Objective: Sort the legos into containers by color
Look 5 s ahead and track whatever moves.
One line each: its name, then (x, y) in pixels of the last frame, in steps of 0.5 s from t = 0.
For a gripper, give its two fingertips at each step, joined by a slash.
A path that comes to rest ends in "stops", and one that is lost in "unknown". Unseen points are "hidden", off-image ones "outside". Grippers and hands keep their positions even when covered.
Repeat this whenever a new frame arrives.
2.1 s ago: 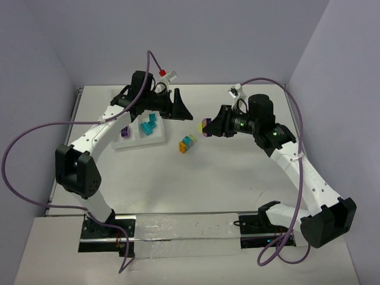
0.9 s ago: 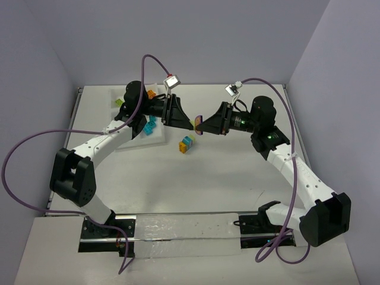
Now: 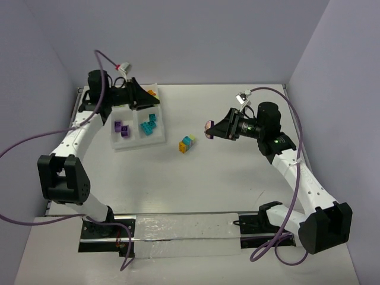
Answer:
purple rounded printed brick: (210, 129) (214, 134) (199, 138) (164, 131) (131, 124) (119, 123) (121, 134) (121, 135) hidden hidden (121, 135)
lime green brick: hidden (120, 96) (118, 94) (124, 99) (128, 103) (128, 103) (128, 103) hidden (128, 103) stops
robot's left gripper: (159, 103)/(160, 101) (118, 98)/(122, 94) (117, 97)/(121, 93) (113, 100)/(123, 91) (84, 79)/(98, 66) (79, 101)/(94, 88) (83, 106)/(98, 94) (107, 110)/(123, 102) (163, 129)/(179, 133) (174, 141)/(186, 148) (176, 143)/(186, 150)
robot's right gripper: (207, 130)/(210, 131) (211, 135)/(215, 136) (196, 139)/(201, 140) (162, 131)/(168, 130) (128, 129)/(134, 128) (118, 125)/(124, 124) (115, 122)/(131, 119) (160, 111)/(178, 110) (214, 139)/(231, 145) stops

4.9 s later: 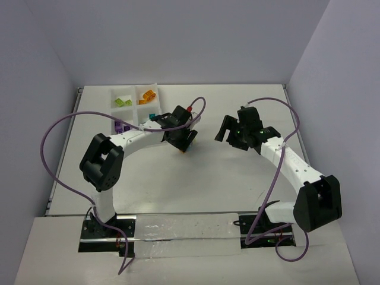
orange brick with black stripes: (183, 147) (183, 147) (185, 147) (190, 152) (192, 156) (192, 156) (192, 156) (191, 155) (189, 154) (187, 152) (187, 148)
teal oval printed brick: hidden (188, 144) (190, 142) (196, 145) (198, 148) (198, 148) (197, 148) (196, 147) (195, 146) (192, 143) (191, 140)
lime green brick: (192, 138) (192, 139) (194, 137) (201, 141) (205, 144) (205, 144) (204, 143) (203, 142) (210, 136) (220, 136) (218, 151)
robot's left gripper: (176, 143)/(186, 150) (177, 144)/(186, 150) (182, 145)/(187, 148) (189, 148)/(191, 149) (191, 153)/(191, 153) (191, 152)/(191, 153) (191, 152)/(191, 153) (190, 152)/(190, 153) (189, 151)/(189, 152) (186, 149)/(186, 150) (184, 145)/(185, 145)
robot's right gripper: (216, 138)/(233, 145) (216, 138)/(233, 145) (214, 138)/(231, 144) (202, 137)/(214, 135) (204, 136)/(211, 135) (205, 143)/(208, 143) (203, 146)/(205, 145) (202, 144)/(203, 144) (206, 139)/(209, 139) (222, 136)/(228, 138) (213, 150)/(221, 151)

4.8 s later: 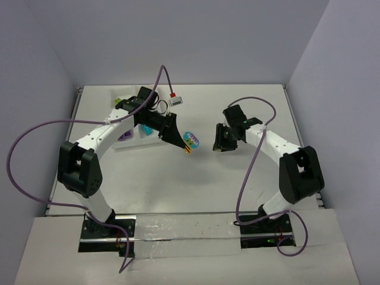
orange brick with black stripes: (186, 148) (187, 147) (187, 147) (186, 146) (183, 144) (172, 135) (150, 95) stops
teal oval printed brick: (191, 140) (191, 140) (191, 139) (190, 138) (193, 135) (212, 121) (213, 129) (192, 124) (171, 118) (151, 121) (151, 132)
robot's left gripper: (184, 145)/(185, 146) (184, 144)/(185, 145) (184, 144)/(185, 144) (184, 144)/(184, 145) (183, 143)/(184, 144) (168, 133)/(172, 133) (145, 95)/(151, 93) (139, 92)/(144, 90) (133, 93)/(146, 89) (109, 79)/(126, 72) (122, 104)/(137, 98)
robot's right gripper: (215, 149)/(222, 150) (208, 149)/(224, 150) (196, 131)/(206, 130) (190, 139)/(193, 139) (192, 136)/(195, 136) (212, 122)/(217, 124) (213, 131)/(218, 133) (193, 132)/(200, 132) (170, 118)/(177, 117) (146, 120)/(158, 118) (153, 119)/(169, 116)

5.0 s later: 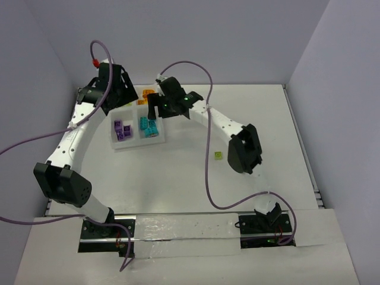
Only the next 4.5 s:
lime green brick: (218, 156) (218, 156) (218, 156) (218, 156) (218, 156) hidden hidden hidden (128, 100) (128, 100)
robot's left gripper: (119, 103)/(135, 96) (170, 123)/(186, 121) (207, 148)/(223, 148) (209, 156)/(223, 157) (213, 156)/(219, 156) (186, 131)/(192, 131) (136, 94)/(142, 92) (119, 97)/(124, 95) (113, 100)/(129, 95) (119, 83)/(138, 77)
robot's right gripper: (149, 117)/(165, 115) (234, 120)/(251, 127) (256, 129)/(273, 139) (252, 130)/(269, 139) (251, 130)/(268, 139) (251, 130)/(268, 139) (250, 129)/(266, 138) (248, 130)/(265, 139) (248, 131)/(265, 140) (250, 130)/(269, 140)

